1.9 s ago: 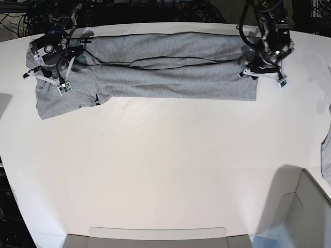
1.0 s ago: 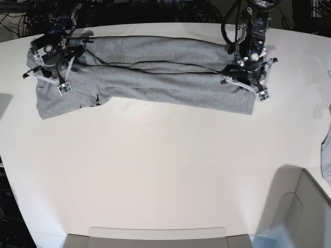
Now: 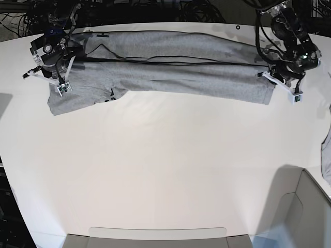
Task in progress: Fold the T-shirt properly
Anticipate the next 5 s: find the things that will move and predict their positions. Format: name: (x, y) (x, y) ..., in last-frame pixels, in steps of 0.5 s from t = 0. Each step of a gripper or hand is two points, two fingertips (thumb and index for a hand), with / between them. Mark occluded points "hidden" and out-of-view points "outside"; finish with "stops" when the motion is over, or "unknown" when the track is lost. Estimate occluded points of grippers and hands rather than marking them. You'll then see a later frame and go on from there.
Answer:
grey T-shirt: (153, 68) (155, 66) (155, 65) (156, 66) (157, 67) (158, 68) (163, 69) (165, 70) (155, 69) (149, 68) (144, 68)
robot's left gripper: (269, 73)/(267, 73) (269, 66)/(267, 66) (263, 65)/(255, 61) (238, 58)/(236, 56) (257, 67)/(255, 66) (283, 78)/(281, 78) (283, 88)/(282, 87) (268, 84)/(267, 83) (214, 74)/(212, 73) (172, 67)/(171, 66) (161, 72)/(160, 70)
robot's right gripper: (54, 70)/(53, 70) (54, 70)/(53, 70) (54, 70)/(54, 70) (54, 70)/(53, 70) (54, 71)/(54, 71) (61, 78)/(56, 80) (66, 80)/(53, 84) (53, 83)/(40, 85) (56, 80)/(43, 82) (56, 80)/(43, 82) (60, 77)/(47, 79)

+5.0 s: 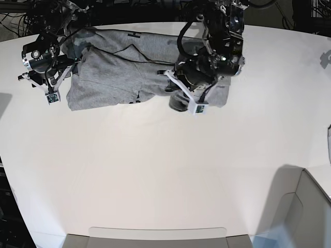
grey T-shirt: (144, 68) (143, 68) (143, 69) (143, 69) (143, 69) (143, 69) (143, 69) (143, 69) (144, 69) (147, 69) (148, 74)
robot's left gripper: (161, 72)/(160, 70) (160, 65)/(159, 63) (152, 72)/(148, 62) (184, 73)/(182, 69) (157, 51)/(157, 47) (176, 90)/(174, 86) (184, 79)/(182, 75) (185, 74)/(183, 70) (185, 71)/(183, 67) (186, 70)/(184, 66) (199, 80)/(196, 77)
robot's right gripper: (60, 77)/(47, 79) (59, 77)/(46, 79) (59, 77)/(47, 79) (61, 75)/(49, 77) (61, 77)/(49, 79) (61, 87)/(48, 89) (64, 86)/(51, 88) (51, 70)/(40, 69) (74, 66)/(65, 65) (104, 71)/(96, 71) (97, 84)/(95, 84)

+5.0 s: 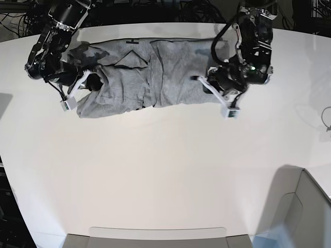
grey T-shirt: (148, 74) (112, 84) (100, 87) (114, 87) (130, 85) (149, 81) (155, 77) stops
robot's left gripper: (199, 80)/(196, 77) (208, 85)/(205, 81) (208, 85)/(205, 81) (208, 82)/(206, 79) (209, 82)/(206, 79) (233, 90)/(230, 87) (243, 91)/(239, 89) stops
robot's right gripper: (97, 84)/(95, 84) (45, 102)/(42, 102) (61, 108)/(59, 109) (89, 104)/(87, 105) (142, 101)/(141, 104) (158, 86)/(157, 88) (166, 73)/(166, 76) (179, 73)/(176, 90) (128, 122)/(116, 135) (134, 96)/(127, 109) (151, 68)/(151, 69)

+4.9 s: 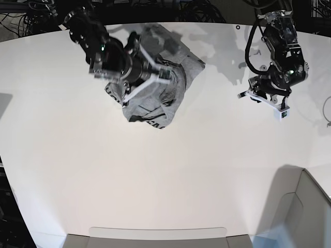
grey T-shirt: (155, 76) (155, 76) (155, 76) (155, 76) (155, 78) (183, 71) stops
robot's left gripper: (242, 91)/(239, 89) (239, 84)/(235, 81) (241, 96)/(237, 94) (241, 95)/(238, 92) (241, 94)/(238, 92) (252, 95)/(248, 93) (252, 95)/(249, 93) (250, 123)/(246, 121) (245, 142)/(242, 139) (271, 140)/(267, 140) (279, 143)/(274, 143)
robot's right gripper: (145, 78)/(145, 78) (156, 40)/(156, 40) (137, 107)/(130, 117) (155, 93)/(148, 106) (187, 93)/(187, 94) (214, 73)/(214, 74) (175, 75)/(174, 82) (124, 80)/(120, 85) (101, 82)/(96, 87) (98, 82)/(93, 86) (98, 82)/(93, 86)

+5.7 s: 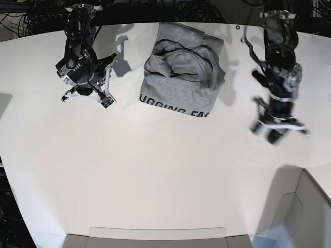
robot's left gripper: (260, 133)/(258, 130) (272, 152)/(268, 150) (276, 162)/(272, 160) (323, 140)/(319, 140) (321, 134)/(317, 134) (314, 131)/(309, 131) (307, 144)/(303, 142) (307, 160)/(304, 158) (298, 180)/(294, 179) (291, 174)/(287, 173) (316, 141)/(312, 142)

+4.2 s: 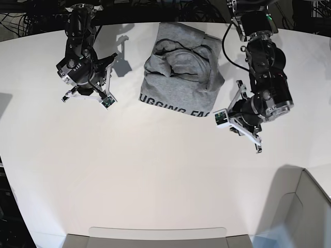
hand on the left: outside outside outside outside (327, 18)/(315, 33) (327, 37)/(314, 55) (328, 73)/(313, 98) (324, 77)/(309, 103) (314, 80)/(297, 107) (312, 80)/(286, 107) (309, 83)/(278, 106)
robot's left gripper: (291, 181)/(287, 180) (297, 165)/(293, 164) (319, 136)/(316, 136) (316, 128)/(312, 128) (322, 138)/(318, 139) (321, 144)/(317, 145) (316, 150)/(312, 150) (310, 151)/(306, 152) (296, 150)/(292, 150) (290, 148)/(286, 148) (281, 147)/(277, 146)

